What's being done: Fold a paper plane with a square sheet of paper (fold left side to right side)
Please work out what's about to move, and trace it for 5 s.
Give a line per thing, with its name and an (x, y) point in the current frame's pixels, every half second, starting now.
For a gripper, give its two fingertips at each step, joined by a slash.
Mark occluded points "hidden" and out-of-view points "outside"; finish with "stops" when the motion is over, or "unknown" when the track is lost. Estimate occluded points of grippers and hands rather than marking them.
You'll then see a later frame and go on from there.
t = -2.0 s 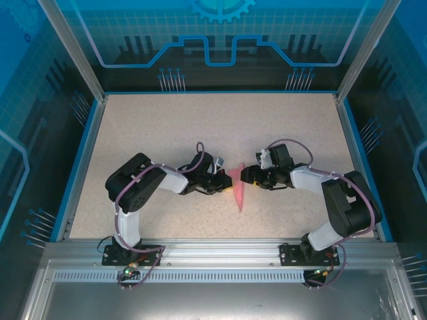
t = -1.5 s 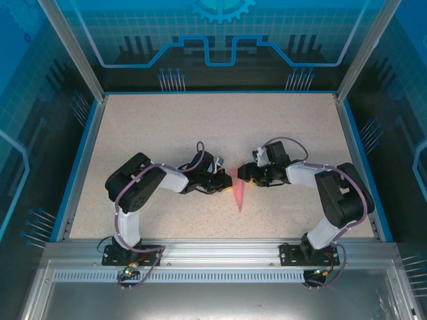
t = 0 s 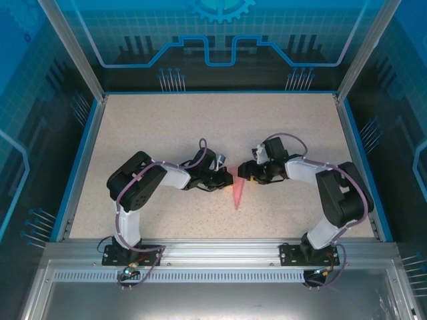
robot's left gripper: (233, 183)/(233, 183) (233, 183)/(233, 183) (233, 183)/(233, 183) (233, 183)/(233, 183) (229, 183)/(232, 182) (231, 187)/(236, 186) (243, 193)/(246, 191) (240, 198)/(244, 196) (240, 200)/(244, 198) (242, 202)/(242, 202) (242, 202)/(242, 202)
robot's right gripper: (238, 175)/(247, 179) (241, 172)/(243, 173) (239, 172)/(241, 173) (239, 175)/(241, 175) (239, 176)/(241, 176) (239, 176)/(240, 176) (239, 176)/(240, 176) (239, 176)/(240, 176) (238, 176)/(240, 176) (242, 174)/(243, 174) (239, 183)/(240, 184)

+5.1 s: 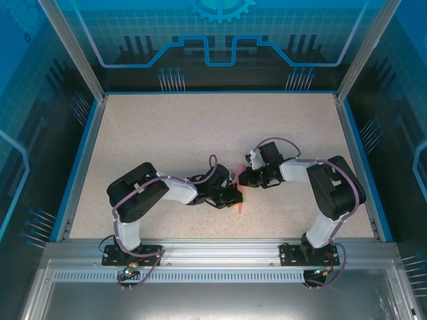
robot's right gripper: (238, 183)/(239, 183) (237, 180)/(238, 180) (236, 177)/(237, 177) (238, 165)/(239, 165) (244, 155)/(245, 155) (238, 179)/(239, 179) (235, 187)/(236, 187) (234, 182)/(235, 183) (235, 174)/(236, 174) stops

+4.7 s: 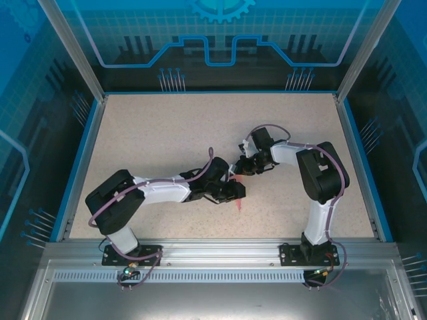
robot's left gripper: (242, 197)/(246, 196) (243, 204)/(247, 202) (241, 205)/(245, 204) (239, 207)/(243, 206) (239, 208)/(243, 207) (239, 216)/(242, 215) (239, 196)/(243, 195) (244, 197)/(248, 196) (244, 198)/(247, 198) (241, 205)/(243, 204) (239, 209)/(241, 209)

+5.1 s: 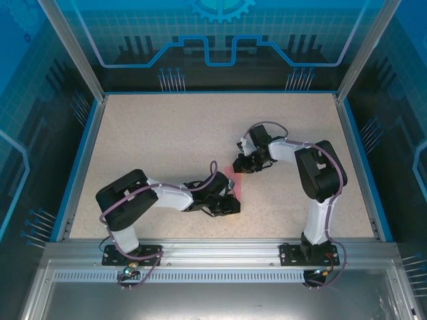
pink paper plane: (235, 181) (235, 180) (234, 180) (235, 178) (238, 182) (239, 183) (240, 183) (240, 177) (239, 168) (238, 158) (238, 154)
robot's left gripper: (237, 212)/(240, 211) (216, 189)/(229, 188) (194, 187)/(210, 184) (186, 184)/(203, 181) (175, 184)/(194, 180) (176, 186)/(196, 182) (178, 186)/(197, 182) (177, 185)/(197, 182) (177, 186)/(198, 182) (179, 186)/(201, 184) (181, 187)/(202, 186)
robot's right gripper: (234, 172)/(236, 172) (239, 154)/(249, 153) (234, 187)/(244, 184) (233, 178)/(233, 178) (243, 189)/(245, 190) (249, 182)/(258, 182) (240, 194)/(251, 192) (239, 194)/(247, 192) (237, 194)/(243, 192) (238, 168)/(239, 168) (240, 156)/(241, 156)

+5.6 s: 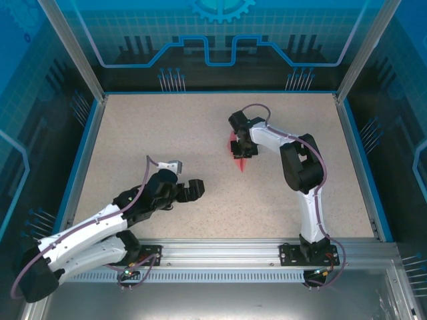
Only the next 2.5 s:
robot's left gripper: (180, 186)/(201, 184) (172, 179)/(192, 174) (151, 160)/(173, 153) (133, 160)/(157, 158) (140, 154)/(162, 155) (140, 150)/(162, 150)
robot's right gripper: (238, 158)/(242, 157) (240, 156)/(248, 155) (266, 151)/(289, 148) (288, 167)/(312, 167) (278, 155)/(300, 153) (276, 151)/(297, 148)

